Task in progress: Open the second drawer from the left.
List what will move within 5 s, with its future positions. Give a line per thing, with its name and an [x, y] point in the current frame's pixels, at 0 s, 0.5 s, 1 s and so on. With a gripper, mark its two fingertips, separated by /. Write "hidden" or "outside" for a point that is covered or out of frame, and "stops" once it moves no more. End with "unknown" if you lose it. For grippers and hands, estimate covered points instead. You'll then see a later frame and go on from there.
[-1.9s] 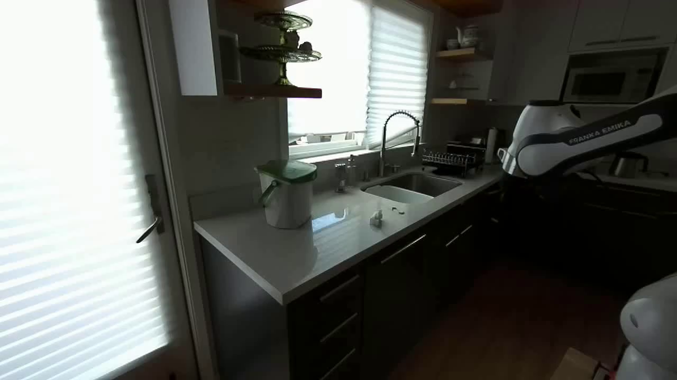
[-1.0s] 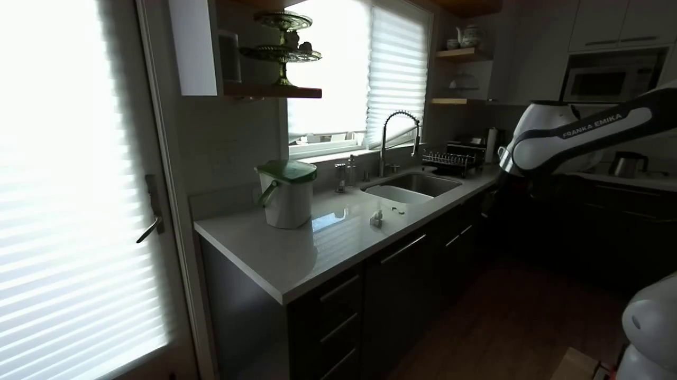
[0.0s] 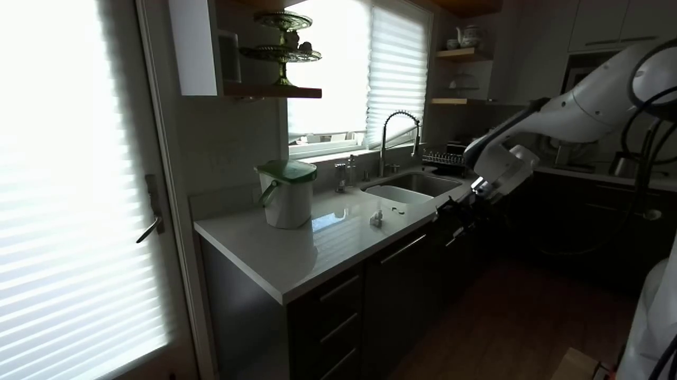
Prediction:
dark pull-out drawer with bins: [396, 302] [396, 302] [396, 302] [396, 302] [396, 302] [396, 302] [396, 302] [396, 302] [399, 304] [405, 308] [414, 313]
gripper: [453, 237]/[433, 224] [441, 255]/[424, 238] [436, 262]/[420, 245] [433, 260]/[417, 243] [422, 264]/[408, 246] [416, 264]/[403, 247] [414, 267]/[401, 249] [418, 267]/[403, 251] [423, 269]/[407, 253] [436, 274]/[419, 257] [469, 288]/[449, 271]

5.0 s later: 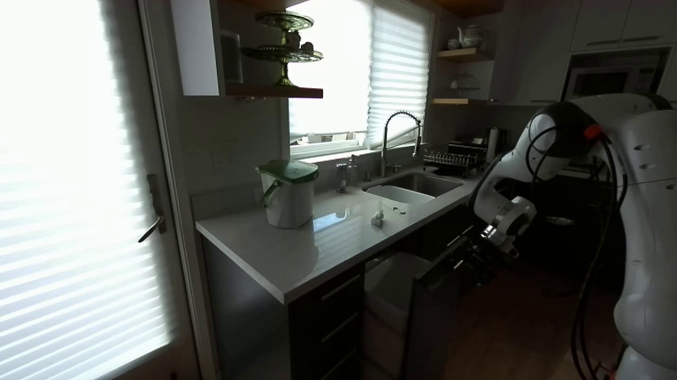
dark pull-out drawer with bins: [414, 313] [422, 318] [422, 318] [422, 318] [422, 318] [422, 318] [422, 318] [422, 318] [422, 318] [422, 318] [429, 319]
gripper: [469, 288]/[449, 271] [495, 299]/[473, 280] [494, 294]/[473, 275] [492, 291]/[472, 271] [498, 289]/[476, 270] [503, 257]/[477, 248] [487, 243]/[463, 240] [485, 243]/[463, 246] [469, 246]/[454, 255] [463, 259]/[452, 269] [476, 269]/[467, 278]

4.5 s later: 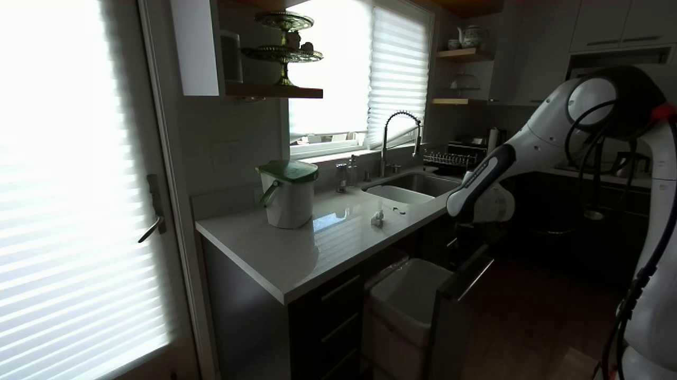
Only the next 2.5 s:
dark pull-out drawer with bins: [422, 318] [429, 319] [436, 320] [442, 321] stops
gripper: [463, 260]/[453, 270] [477, 270]/[469, 279] [488, 264]/[478, 273] [472, 240]/[458, 248] [464, 218]/[443, 223] [470, 204]/[447, 208]

